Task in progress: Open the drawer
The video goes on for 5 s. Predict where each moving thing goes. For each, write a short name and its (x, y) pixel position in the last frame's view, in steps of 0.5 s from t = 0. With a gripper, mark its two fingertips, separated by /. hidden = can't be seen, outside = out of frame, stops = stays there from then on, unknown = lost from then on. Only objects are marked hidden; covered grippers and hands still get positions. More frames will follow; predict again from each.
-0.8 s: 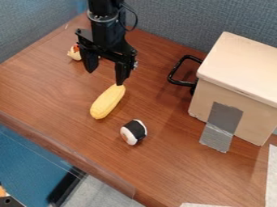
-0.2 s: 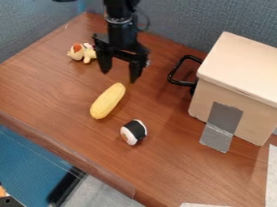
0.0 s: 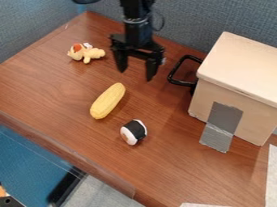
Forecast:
wooden drawer with red front: (228, 89) (228, 89) (228, 89) (228, 89) (219, 86) (206, 82) (194, 77) (190, 75) (185, 74) (183, 73) (182, 73)
orange egg: hidden hidden hidden hidden hidden hidden (194, 66) (189, 65) (185, 63) (183, 62) (182, 61)
blue cloth: hidden hidden hidden hidden hidden (211, 72) (199, 67) (194, 66) (190, 64) (188, 64) (187, 63)
black robot gripper: (122, 72)/(148, 81) (142, 68)/(168, 76) (157, 71)/(179, 77) (164, 84)/(174, 87) (155, 83)/(163, 84) (141, 78)/(148, 79) (129, 72)/(136, 75) (125, 71)/(132, 73) (122, 67)/(129, 70) (114, 50)/(133, 55) (109, 40)/(135, 46)

